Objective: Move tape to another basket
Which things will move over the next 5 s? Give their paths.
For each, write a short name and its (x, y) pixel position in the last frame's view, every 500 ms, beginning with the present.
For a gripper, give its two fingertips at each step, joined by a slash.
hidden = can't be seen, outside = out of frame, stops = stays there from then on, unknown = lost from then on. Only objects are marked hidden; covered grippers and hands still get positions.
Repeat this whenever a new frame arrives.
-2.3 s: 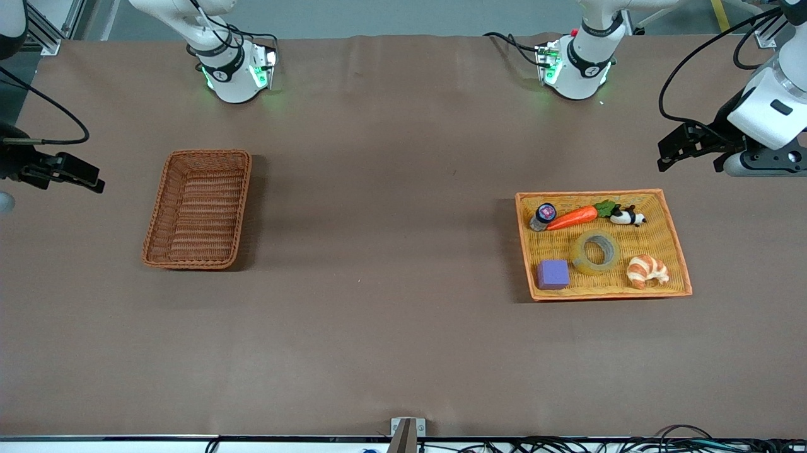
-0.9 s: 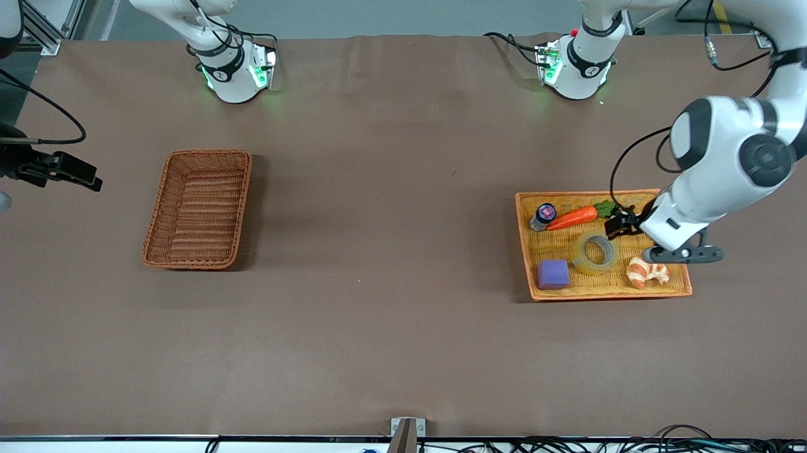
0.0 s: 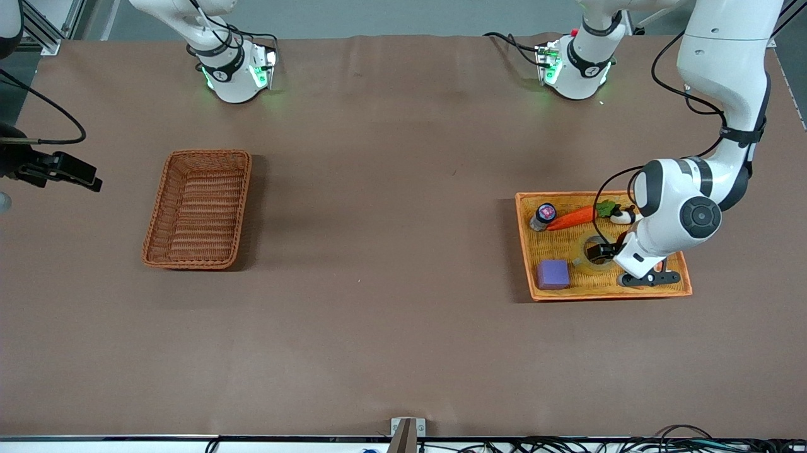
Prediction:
yellow tape roll: (595, 252) (595, 252) (595, 251) (559, 244) (470, 235) (398, 229) (375, 229) stops
robot's left gripper: (593, 258)/(626, 256) (596, 251)/(619, 249) (609, 254)/(617, 254) (585, 244)/(594, 244) (482, 233)/(490, 233) (406, 222)/(414, 221) (383, 224)/(390, 221) (373, 226)/(392, 218) (393, 241)/(428, 228) (460, 239)/(500, 228) (519, 223)/(563, 218)
robot's right gripper: (47, 182)/(97, 186) (48, 182)/(97, 186) (48, 182)/(97, 186) (47, 182)/(97, 186) (48, 182)/(97, 186) (48, 182)/(97, 186) (48, 182)/(98, 186) (44, 187)/(95, 191) (89, 210)/(137, 209) (226, 224)/(267, 221) (317, 233)/(352, 231)

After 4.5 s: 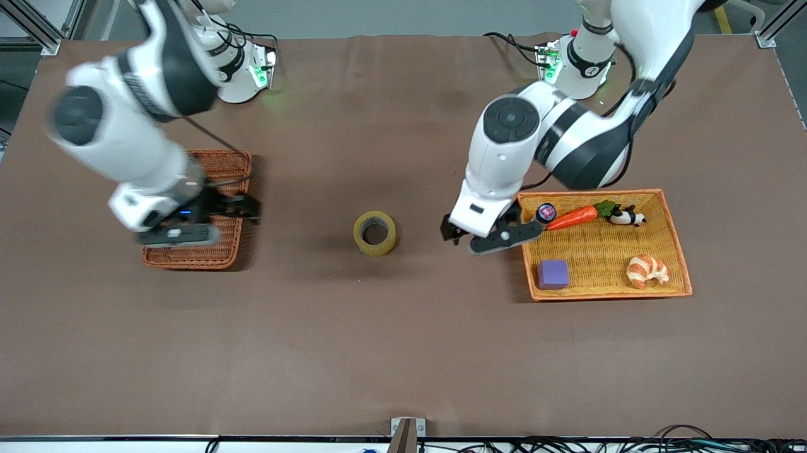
yellow tape roll: (375, 233) (375, 233) (375, 233) (375, 233) (341, 235) (281, 234) (180, 223) (191, 211) (197, 209) stops
robot's left gripper: (456, 240)/(495, 230) (511, 225)/(555, 220) (622, 181)/(671, 185) (665, 147)/(717, 155) (664, 171)/(715, 178) (661, 175)/(712, 180) stops
robot's right gripper: (214, 224)/(256, 221) (312, 233)/(348, 230) (340, 230)/(372, 226) (348, 236)/(370, 232) (347, 240)/(354, 239) (255, 241)/(263, 241) (157, 232)/(166, 230) (175, 216)/(182, 215) (178, 214)/(188, 212) (153, 219)/(187, 215) (80, 210)/(125, 208)

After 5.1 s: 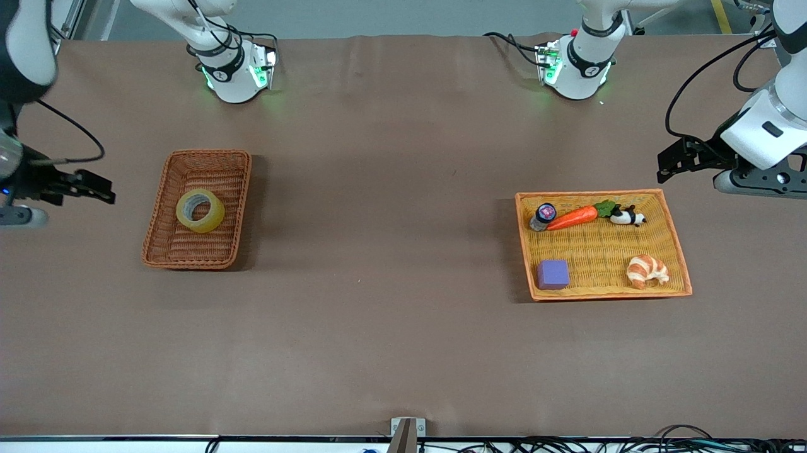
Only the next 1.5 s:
robot's right gripper: (63, 200)/(111, 198) (43, 174)/(95, 172) (21, 177)/(75, 175) unknown

